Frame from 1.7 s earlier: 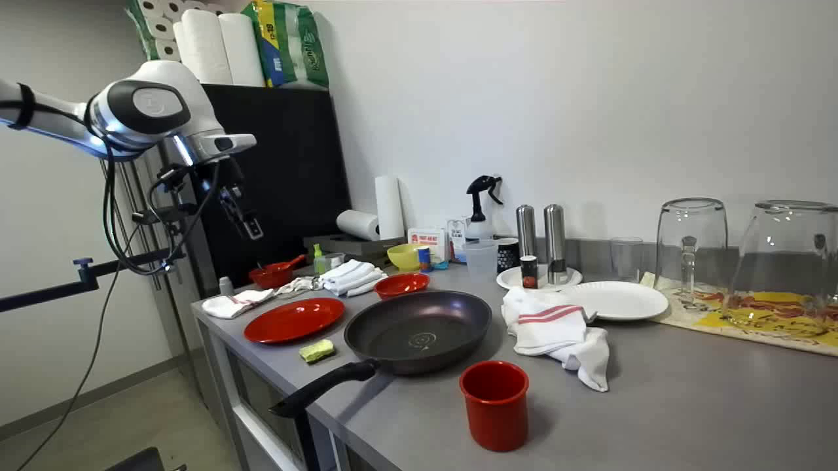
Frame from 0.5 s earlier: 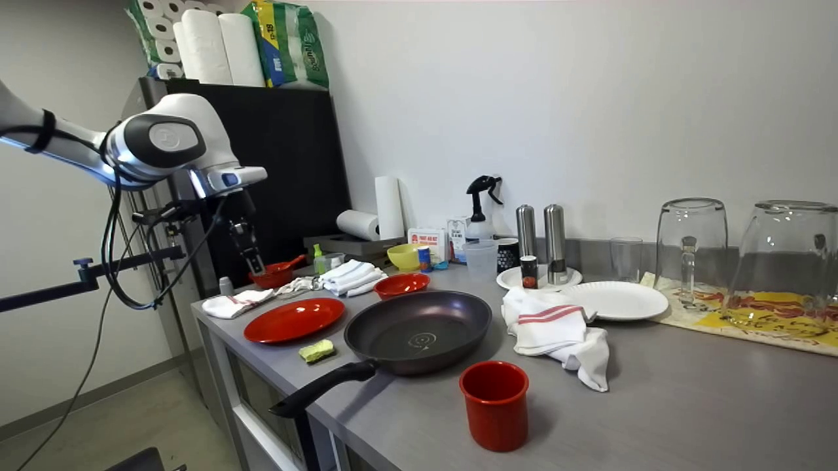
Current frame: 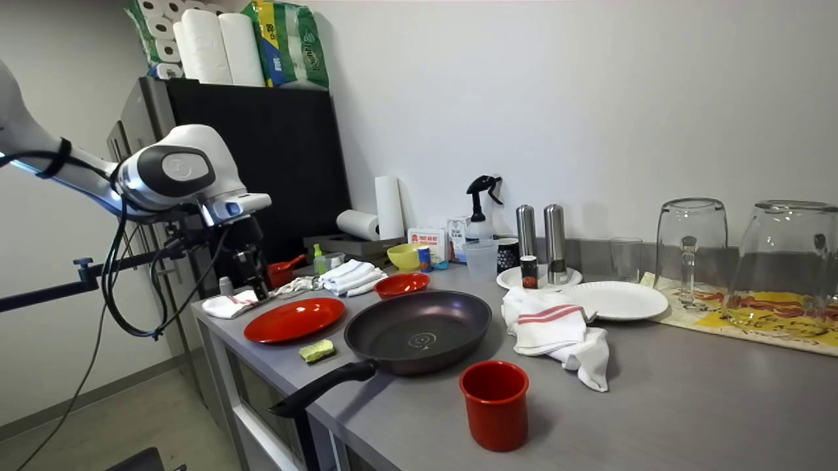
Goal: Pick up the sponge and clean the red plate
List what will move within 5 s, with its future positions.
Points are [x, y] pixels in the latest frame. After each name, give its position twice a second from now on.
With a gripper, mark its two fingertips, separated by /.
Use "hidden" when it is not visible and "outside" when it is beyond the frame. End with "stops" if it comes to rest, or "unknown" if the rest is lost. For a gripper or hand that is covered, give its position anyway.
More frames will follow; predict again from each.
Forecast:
gripper: [268, 299]/[272, 290] [284, 312]/[289, 302] [289, 321]/[295, 309] [297, 324]/[298, 315] [310, 314]/[307, 305] [314, 313]/[310, 304] [314, 314]/[310, 305] [313, 331]/[309, 319] [314, 350]/[312, 336] stops

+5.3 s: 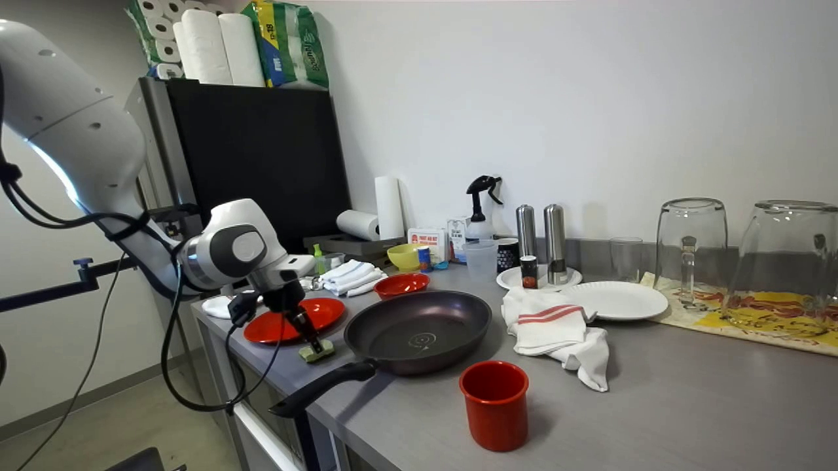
yellow-green sponge: [317, 351] [317, 351] [319, 351] [320, 348] [319, 327] [306, 298] [296, 296] [300, 300] [302, 311] stops
gripper: [321, 352]/[310, 340] [320, 359]/[308, 348] [320, 360]/[313, 353] [321, 358]/[315, 352] [324, 331]/[317, 326] [306, 301]/[297, 299] [299, 300]/[288, 299] [303, 304]/[295, 301] [303, 317]/[296, 312] [307, 324]/[301, 320] [307, 322]/[301, 318]

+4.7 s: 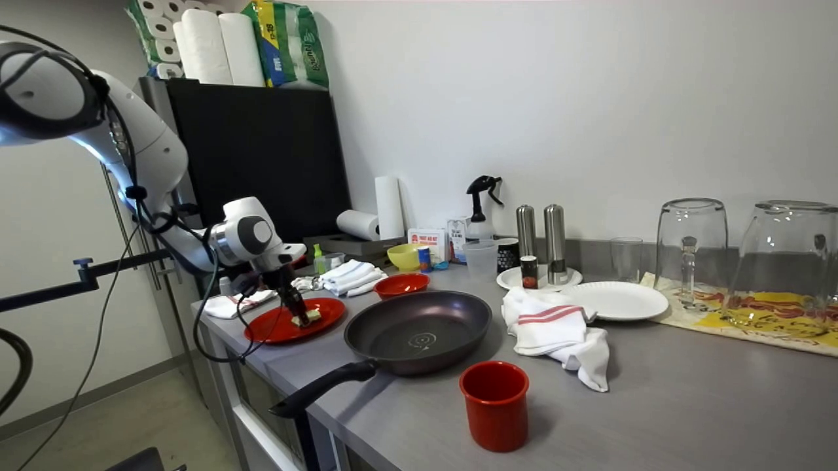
gripper: [308, 323]/[301, 319] [303, 321]/[297, 317] [297, 318]/[289, 315] [302, 318]/[295, 315] [315, 320]/[309, 317] [325, 322]/[319, 319] [322, 322]/[317, 319] [314, 323]/[308, 319] [307, 324]/[302, 321] [298, 328]/[293, 325] [288, 333]/[284, 329]

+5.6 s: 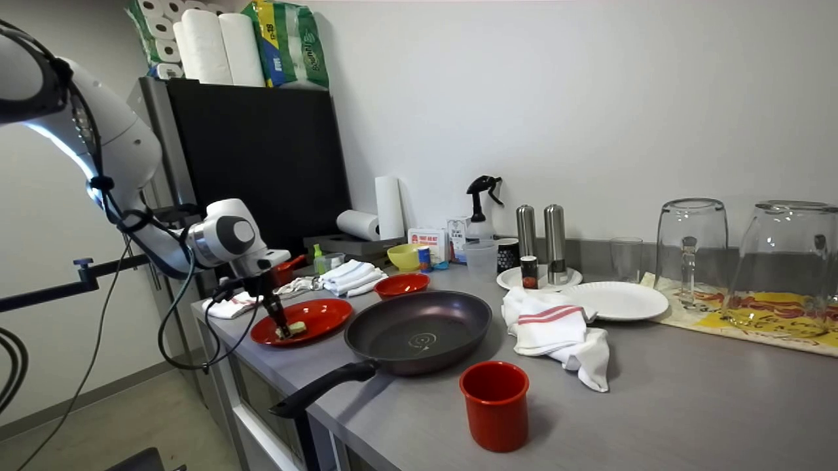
yellow-green sponge: [291, 330] [302, 330] [301, 330] [293, 327] [289, 325] [292, 320] [300, 316] [301, 315] [301, 315] [310, 313] [318, 311]
gripper: [290, 336]/[287, 331] [300, 335]/[297, 331] [301, 335]/[298, 331] [292, 333]/[288, 329] [289, 330]/[285, 326] [292, 324]/[287, 321] [301, 321]/[296, 318] [304, 319]/[299, 316] [303, 319]/[298, 316] [304, 319]/[298, 316] [315, 316]/[309, 313]

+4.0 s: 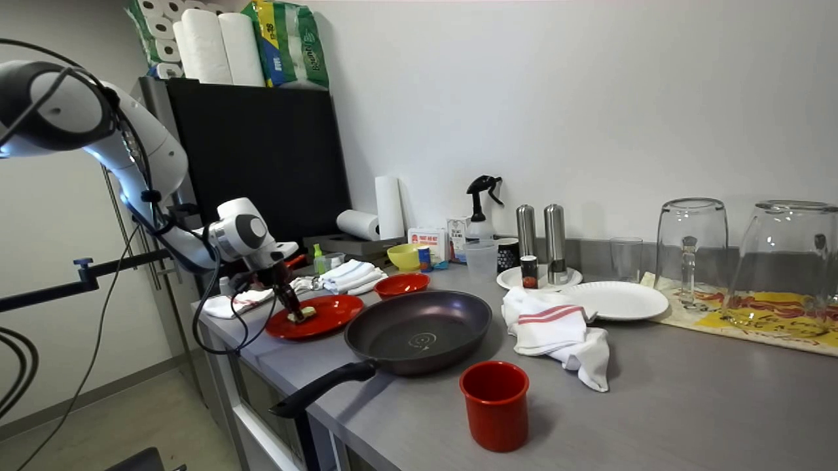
yellow-green sponge: [301, 315] [310, 313] [318, 311] [326, 309] [328, 308] [321, 309] [317, 311] [320, 313] [325, 314] [316, 313] [315, 313]
gripper: [303, 319]/[298, 316] [304, 319]/[298, 316] [315, 316]/[309, 313] [328, 313]/[323, 311] [333, 312]/[328, 309] [319, 314]/[315, 311] [315, 315]/[311, 312] [321, 317]/[317, 314] [324, 318]/[321, 315] [317, 318]/[313, 315] [305, 317]/[301, 314]

